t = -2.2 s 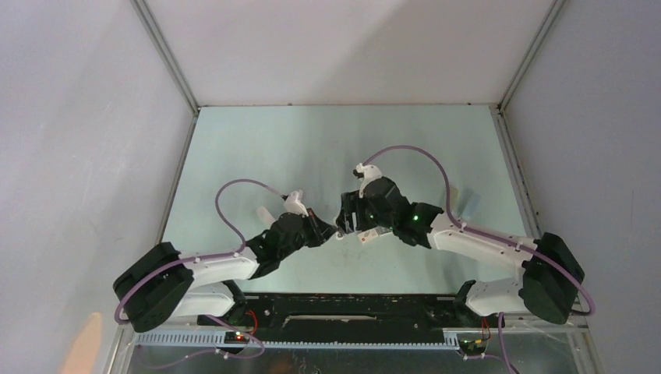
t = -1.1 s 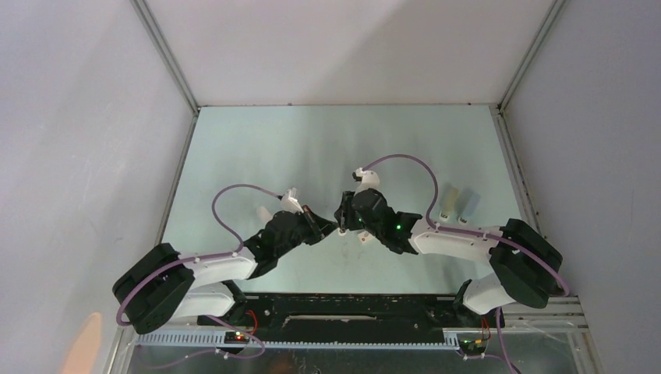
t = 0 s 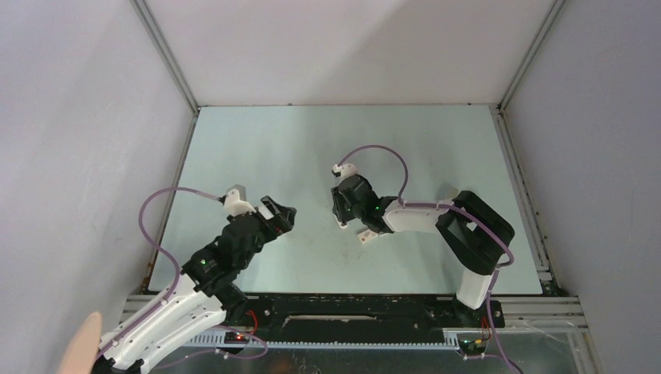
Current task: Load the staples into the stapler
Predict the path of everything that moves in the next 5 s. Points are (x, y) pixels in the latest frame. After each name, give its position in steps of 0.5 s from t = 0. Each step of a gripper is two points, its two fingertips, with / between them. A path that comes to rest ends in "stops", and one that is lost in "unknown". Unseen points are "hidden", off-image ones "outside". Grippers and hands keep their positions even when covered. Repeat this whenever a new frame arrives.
large white stapler: (271, 221) (271, 221) (271, 221) (271, 221) (271, 221) (276, 217) (287, 207) stops
robot's left gripper: (270, 220)/(293, 209) (256, 234)/(282, 223) (255, 237)/(282, 224) (257, 228)/(277, 217) (268, 226)/(275, 222) (270, 216)/(276, 212) (283, 214)/(287, 210) (293, 214)/(296, 210) (290, 214)/(294, 211) (290, 215)/(293, 212) (285, 214)/(289, 211)
robot's right gripper: (336, 209)/(341, 207) (332, 214)/(350, 206) (346, 200)/(366, 193) (365, 212)/(386, 205) (366, 216)/(387, 208) (347, 216)/(366, 208) (309, 225)/(323, 218) (295, 221)/(305, 217) (293, 222)/(301, 218) (298, 222)/(306, 218) (299, 226)/(313, 218)

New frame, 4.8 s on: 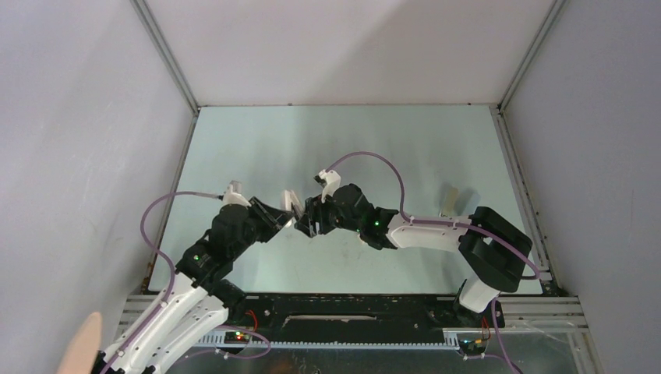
large white stapler: (292, 208) (292, 209) (292, 209) (293, 209) (295, 207) (296, 206) (302, 214) (319, 224) (336, 217) (343, 205) (340, 204)
robot's left gripper: (287, 217)/(291, 214) (284, 218)/(288, 215) (285, 219)/(290, 217) (285, 220)/(290, 217) (286, 218)/(290, 216) (281, 215)/(286, 212) (272, 199)/(278, 196) (260, 193)/(276, 186) (288, 207)/(315, 206) (326, 218)/(346, 213) (343, 218)/(348, 215)
robot's right gripper: (295, 225)/(309, 217) (305, 224)/(317, 215) (302, 223)/(311, 215) (304, 224)/(312, 217) (302, 221)/(307, 217) (308, 220)/(308, 219) (320, 232)/(321, 232) (331, 240)/(331, 240) (345, 231)/(345, 231) (350, 218)/(351, 218) (347, 216)/(348, 216)

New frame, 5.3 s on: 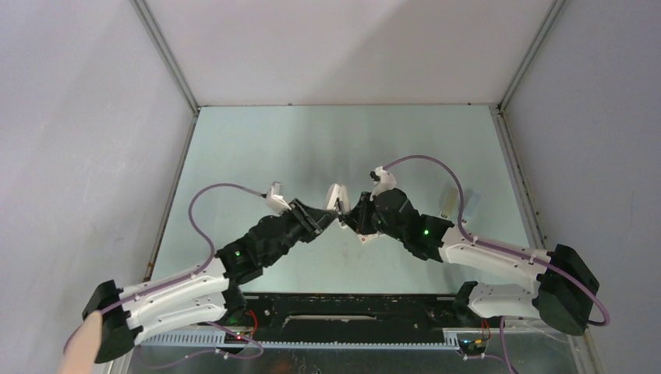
large white stapler: (338, 204) (328, 205) (323, 209) (320, 213) (321, 209) (319, 201) (317, 203) (315, 204) (312, 204) (311, 200) (305, 210)
robot's left gripper: (332, 215)/(336, 212) (308, 203)/(312, 200) (294, 193)/(298, 189) (293, 194)/(302, 185) (294, 203)/(305, 191) (302, 212)/(315, 202) (315, 206)/(325, 200) (318, 205)/(323, 202) (310, 203)/(315, 199) (301, 201)/(308, 197) (295, 208)/(302, 204)
robot's right gripper: (345, 217)/(346, 217) (340, 224)/(340, 223) (333, 235)/(334, 235) (332, 236)/(332, 236) (335, 232)/(336, 231) (335, 227)/(336, 227) (331, 230)/(332, 230) (330, 230)/(331, 230) (325, 228)/(342, 223) (351, 218)/(374, 210) (359, 218)/(381, 211)

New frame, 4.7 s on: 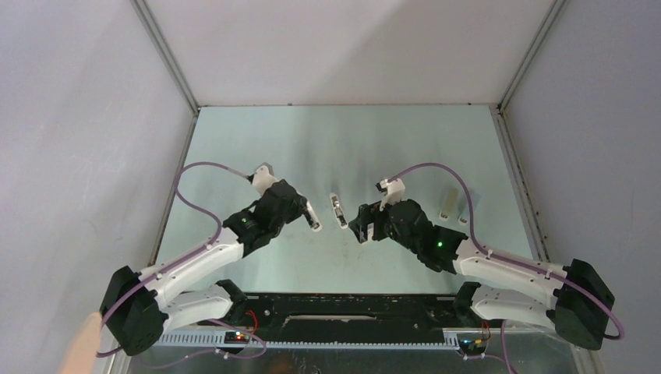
large white stapler: (303, 205) (307, 213) (311, 218) stops
robot's left gripper: (297, 203)/(304, 199) (298, 214)/(305, 211) (307, 217)/(314, 214) (304, 213)/(321, 207) (281, 212)/(308, 201) (231, 187)/(264, 185) (227, 192)/(262, 192) stops
robot's right gripper: (350, 223)/(372, 214) (371, 212)/(395, 206) (383, 214)/(408, 209) (382, 217)/(407, 211) (384, 219)/(406, 215) (388, 225)/(397, 223) (388, 226)/(393, 224) (389, 226)/(395, 224) (389, 225)/(392, 224) (386, 222)/(388, 222) (366, 210)/(369, 209)

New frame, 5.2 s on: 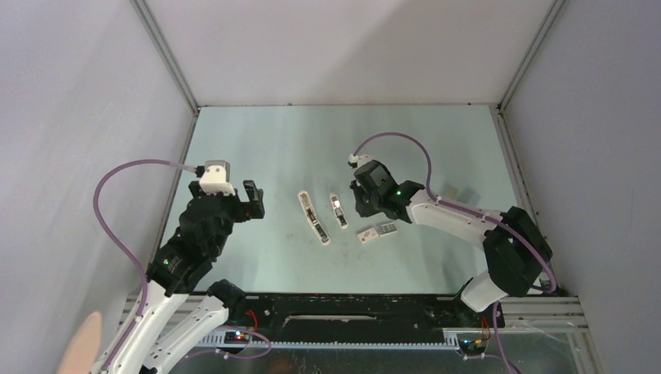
robot's right gripper: (358, 208)/(360, 207) (342, 211)/(344, 210) stops

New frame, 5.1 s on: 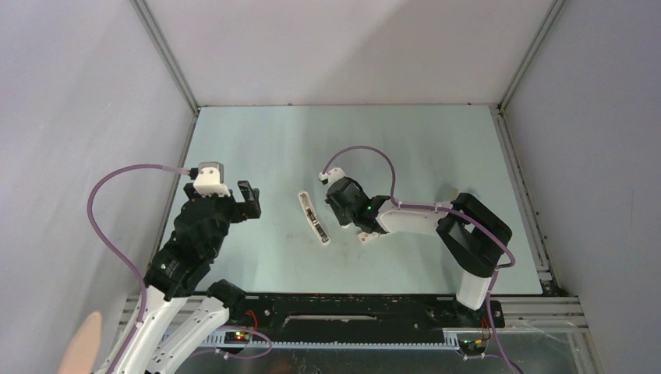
robot's left gripper: (223, 191)/(256, 189) (223, 191)/(256, 189) (223, 191)/(256, 189) (223, 191)/(257, 189) (224, 191)/(257, 189) (226, 190)/(259, 189) (226, 190)/(259, 189) (226, 189)/(260, 188) (244, 184)/(275, 182) (290, 173)/(316, 168) (325, 176)/(336, 173)

